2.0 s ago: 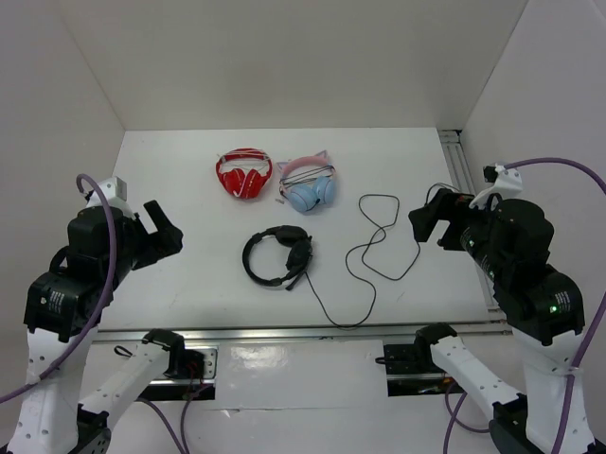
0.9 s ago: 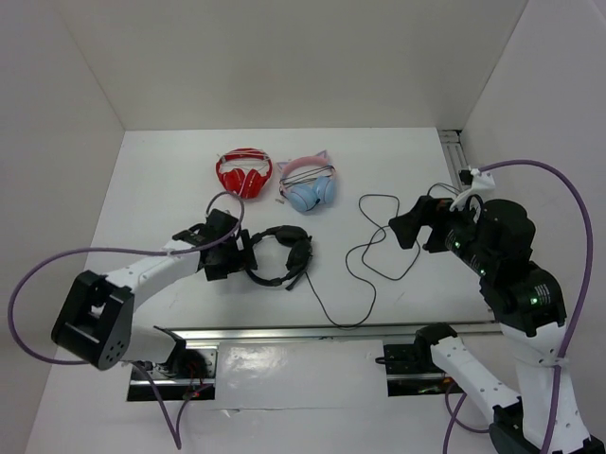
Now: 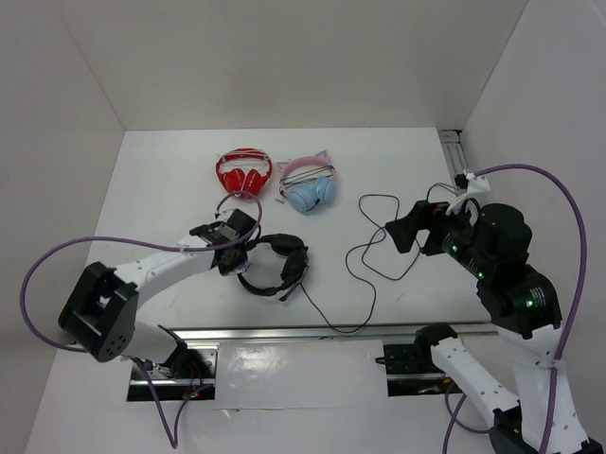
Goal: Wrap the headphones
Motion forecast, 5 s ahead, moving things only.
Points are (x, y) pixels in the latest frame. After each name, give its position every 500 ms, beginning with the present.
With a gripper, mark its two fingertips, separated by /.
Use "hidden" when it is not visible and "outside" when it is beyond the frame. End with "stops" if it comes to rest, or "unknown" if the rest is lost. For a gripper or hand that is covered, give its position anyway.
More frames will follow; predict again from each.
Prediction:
black headset with cable: (273, 266) (259, 207) (256, 191) (257, 189) (241, 182) (239, 182) (237, 200) (237, 213) (248, 225) (257, 235) (263, 245)
robot's left gripper: (239, 269)/(239, 269) (223, 215)/(223, 215) (213, 192)/(213, 192) (216, 191)/(216, 191) (203, 194)/(203, 194) (207, 202)/(207, 202) (198, 214)/(198, 214) (203, 225)/(203, 225) (208, 232)/(208, 232) (220, 234)/(220, 234) (227, 244)/(227, 244)
robot's right gripper: (387, 222)/(420, 219) (370, 229)/(398, 218) (336, 242)/(349, 225) (299, 240)/(305, 231) (278, 246)/(278, 246) (251, 267)/(251, 267) (236, 283)/(236, 283) (255, 257)/(255, 257) (283, 226)/(284, 226) (297, 219)/(301, 217) (299, 201)/(307, 198)

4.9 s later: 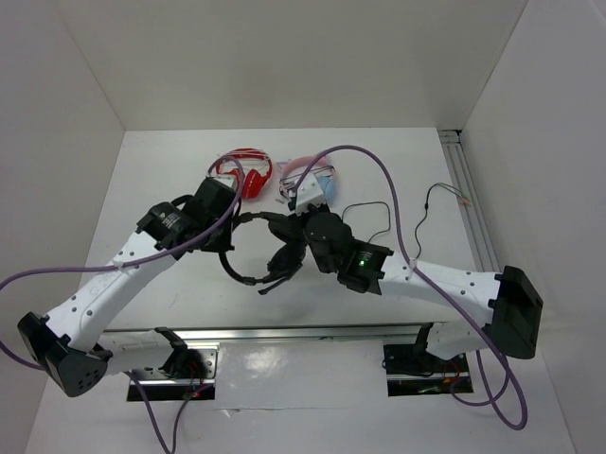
black headset with cable: (263, 249) (263, 232) (262, 198) (260, 193) (251, 188) (243, 193) (249, 206) (268, 237) (293, 271) (296, 265) (284, 242)
robot's left gripper: (225, 243)/(225, 243) (225, 244)/(225, 244) (221, 200)/(221, 200) (219, 196)/(219, 196) (210, 193)/(210, 193) (199, 198)/(199, 198) (205, 211)/(205, 211) (236, 225)/(236, 225) (264, 257)/(264, 257) (265, 249)/(265, 249) (249, 220)/(249, 220)
robot's right gripper: (300, 202)/(307, 198) (322, 199)/(351, 190) (314, 267)/(336, 247) (302, 271)/(321, 250) (293, 251)/(309, 238) (294, 244)/(294, 244) (290, 222)/(290, 222) (296, 219)/(296, 219) (326, 182)/(326, 182) (327, 188)/(327, 188) (276, 211)/(280, 201)

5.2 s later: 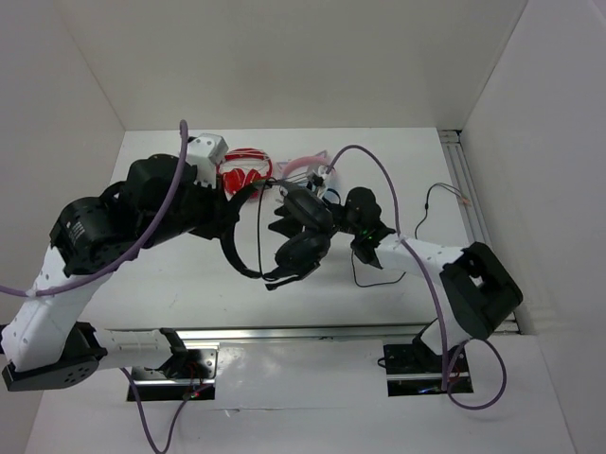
black headset with cable: (277, 233) (243, 191) (225, 162) (238, 211) (260, 226) (286, 234) (288, 246) (284, 251) (257, 210) (222, 176) (224, 201)
robot's left gripper: (238, 215)/(238, 215) (196, 189)/(196, 189) (178, 170)/(178, 170) (202, 222)/(202, 222) (232, 231)/(232, 231) (250, 233)/(250, 233) (250, 237)/(250, 237) (248, 234)/(248, 234) (222, 207)/(222, 207) (173, 173)/(173, 173) (191, 210)/(191, 210)
robot's right gripper: (268, 225)/(274, 211) (267, 243)/(268, 241) (249, 276)/(249, 276) (266, 226)/(266, 226) (312, 191)/(312, 191) (312, 182)/(312, 181) (297, 191)/(298, 189) (272, 237)/(274, 230) (254, 271)/(256, 264) (266, 286)/(266, 286) (246, 270)/(246, 270)

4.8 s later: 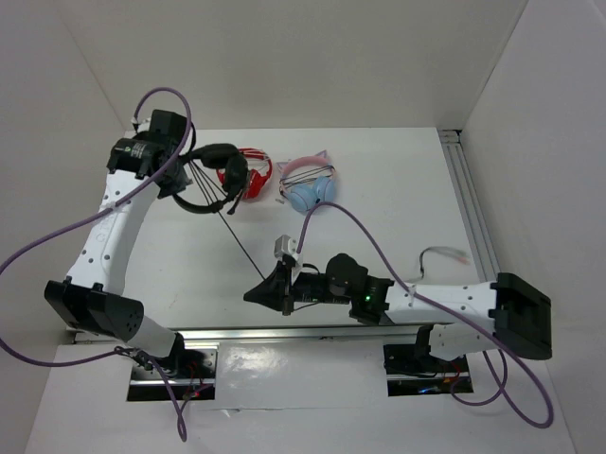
black headset with cable: (210, 178) (244, 234) (292, 258) (294, 259) (257, 211) (226, 160) (218, 173) (249, 228) (283, 265) (289, 261) (288, 241)
robot's left gripper: (172, 190)/(172, 190) (210, 236)/(210, 236) (260, 250)/(260, 250) (259, 244)/(259, 244) (226, 212)/(226, 212) (184, 164)/(184, 164) (180, 186)/(180, 186) (211, 229)/(211, 229) (258, 260)/(258, 260) (255, 241)/(255, 241) (249, 229)/(249, 229)
robot's right gripper: (243, 296)/(243, 296) (279, 222)/(279, 222) (315, 185)/(315, 185) (296, 194)/(299, 189) (266, 258)/(271, 249) (285, 287)/(285, 287) (273, 294)/(273, 294) (285, 214)/(285, 214) (325, 170)/(325, 170) (298, 205)/(298, 205) (256, 238)/(256, 236)

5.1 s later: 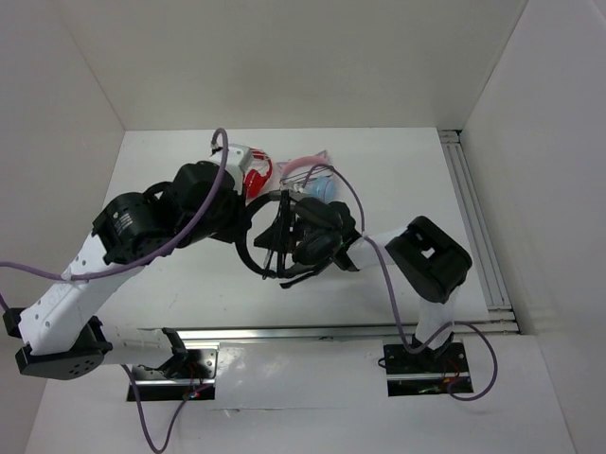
black headset with cable: (288, 236) (288, 222) (286, 218) (283, 215) (278, 211) (269, 205) (236, 178) (233, 208) (267, 252) (287, 271) (283, 267)
robot's left gripper: (250, 222)/(250, 222) (246, 212)/(246, 212) (245, 209)/(245, 209) (240, 207)/(240, 207) (234, 204)/(234, 204) (225, 201)/(225, 201) (192, 187)/(192, 187) (183, 205)/(183, 205) (242, 241)/(242, 241) (256, 250)/(256, 250) (254, 248)/(254, 248)
robot's right gripper: (253, 243)/(254, 241) (254, 255)/(255, 253) (253, 259)/(254, 256) (256, 265)/(258, 261) (257, 266)/(259, 262) (260, 269)/(261, 268) (258, 284)/(259, 283) (241, 293)/(243, 291) (280, 233)/(282, 231) (312, 224)/(314, 221) (314, 218)/(323, 208)

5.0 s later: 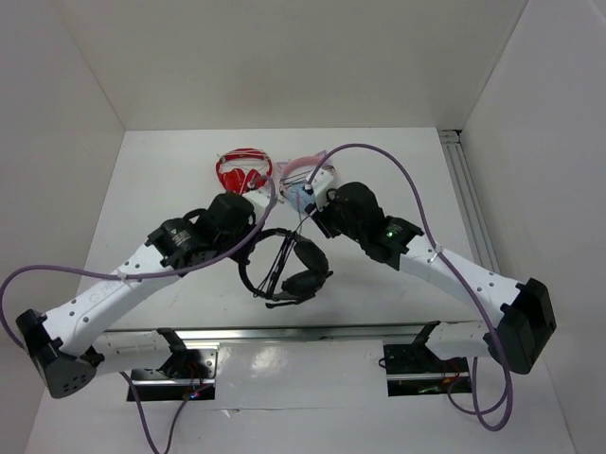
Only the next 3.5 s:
black headset with cable: (283, 267) (275, 242) (250, 223) (205, 200) (173, 183) stops
robot's left gripper: (252, 246)/(252, 246) (242, 230)/(242, 230) (218, 222)/(218, 222) (170, 222)/(170, 222) (147, 203)/(147, 203) (145, 221)/(165, 203) (146, 216)/(170, 194) (145, 252)/(177, 240)
robot's right gripper: (315, 217)/(324, 207) (321, 215)/(347, 198) (333, 205)/(363, 196) (311, 223)/(341, 213) (295, 249)/(323, 234) (289, 252)/(318, 237) (293, 244)/(324, 230) (355, 226)/(391, 217)

